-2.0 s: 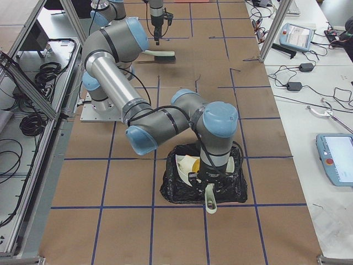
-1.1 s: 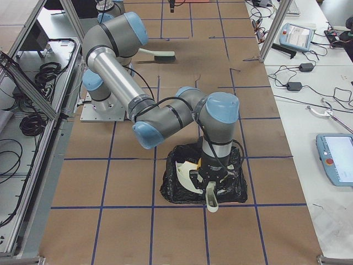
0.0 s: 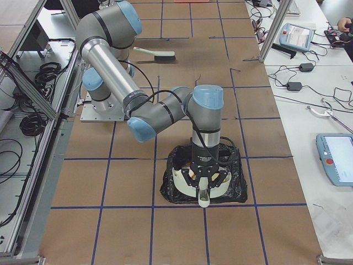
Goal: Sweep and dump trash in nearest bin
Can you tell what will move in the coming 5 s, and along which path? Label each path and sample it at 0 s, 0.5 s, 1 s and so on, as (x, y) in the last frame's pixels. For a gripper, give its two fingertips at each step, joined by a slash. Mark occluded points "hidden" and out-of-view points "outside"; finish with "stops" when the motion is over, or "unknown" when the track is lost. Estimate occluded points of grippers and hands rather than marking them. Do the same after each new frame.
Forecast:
pale green dustpan: (202, 184) (203, 184) (204, 184) (205, 184) (209, 172) (213, 159) (218, 144) (225, 110) (232, 76) (230, 60) (225, 49)
yellow potato-like food piece: (191, 172) (189, 170) (187, 169) (185, 167) stops
robot's right gripper: (198, 198)/(207, 198) (201, 197)/(210, 198) (204, 194)/(213, 195) (204, 192)/(214, 193) (206, 191)/(216, 191) (213, 172)/(223, 172) (218, 145)/(228, 143) (215, 108)/(223, 107) (217, 79)/(224, 78) (211, 61)/(216, 63) (204, 50)/(206, 53)

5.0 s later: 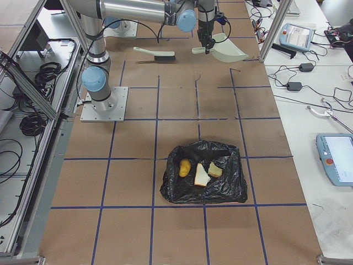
pale green dustpan: (225, 50) (220, 46) (217, 48) (215, 52) (215, 54) stops
robot's left gripper: outside/(171, 3) outside/(175, 2) outside stops
robot's right gripper: (204, 51)/(207, 54) (200, 43)/(202, 46) (199, 41)/(200, 44) (199, 46)/(199, 49) (199, 48)/(199, 51) (200, 48)/(201, 51) (200, 44)/(202, 52) (201, 39)/(202, 48) (201, 38)/(203, 47) (199, 42)/(201, 52) (191, 42)/(192, 53)

